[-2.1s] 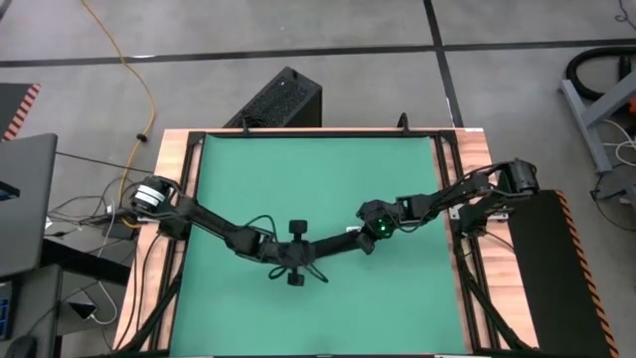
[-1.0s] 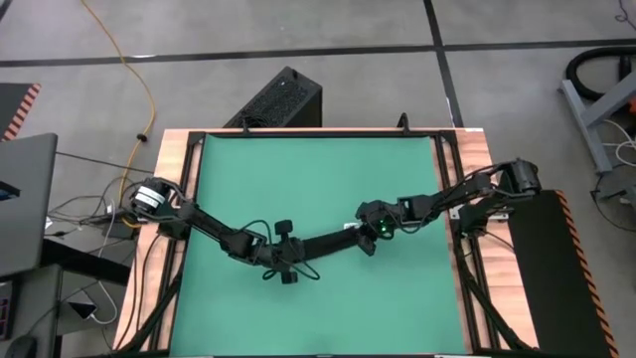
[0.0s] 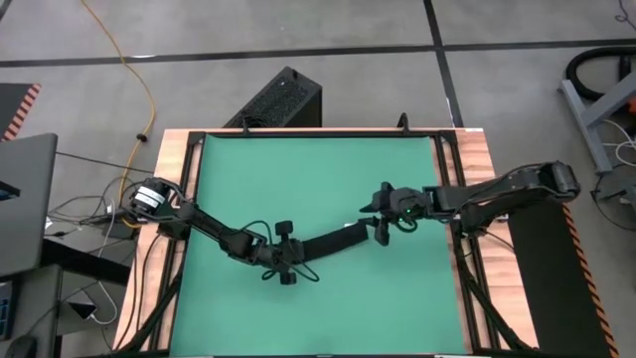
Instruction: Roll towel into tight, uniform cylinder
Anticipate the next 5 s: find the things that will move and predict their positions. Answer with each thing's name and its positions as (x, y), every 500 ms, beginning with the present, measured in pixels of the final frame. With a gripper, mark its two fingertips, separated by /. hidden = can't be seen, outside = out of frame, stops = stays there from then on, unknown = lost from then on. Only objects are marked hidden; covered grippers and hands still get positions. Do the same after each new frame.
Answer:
robot's left gripper: (304, 253)/(304, 253) (304, 252)/(304, 252) (303, 252)/(303, 252) (303, 250)/(303, 250) (301, 239)/(301, 239) (295, 240)/(295, 240) (294, 237)/(294, 237) (294, 225)/(294, 225) (258, 191)/(258, 191) (245, 189)/(245, 189) (245, 190)/(245, 190)
robot's right gripper: (358, 221)/(360, 211) (337, 242)/(336, 241) (337, 235)/(337, 234) (341, 237)/(341, 237) (342, 238)/(342, 238) (342, 236)/(342, 235) (339, 229)/(339, 227) (339, 221)/(340, 220) (377, 202)/(377, 201) (415, 192)/(415, 191) (405, 189)/(405, 188)

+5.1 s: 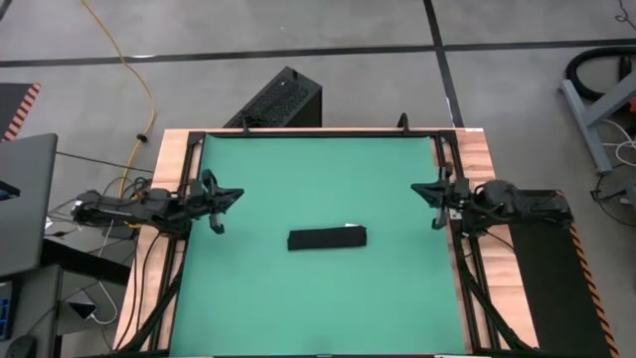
robot's right gripper: (408, 187)/(409, 186) (412, 192)/(412, 190) (400, 206)/(400, 204) stops

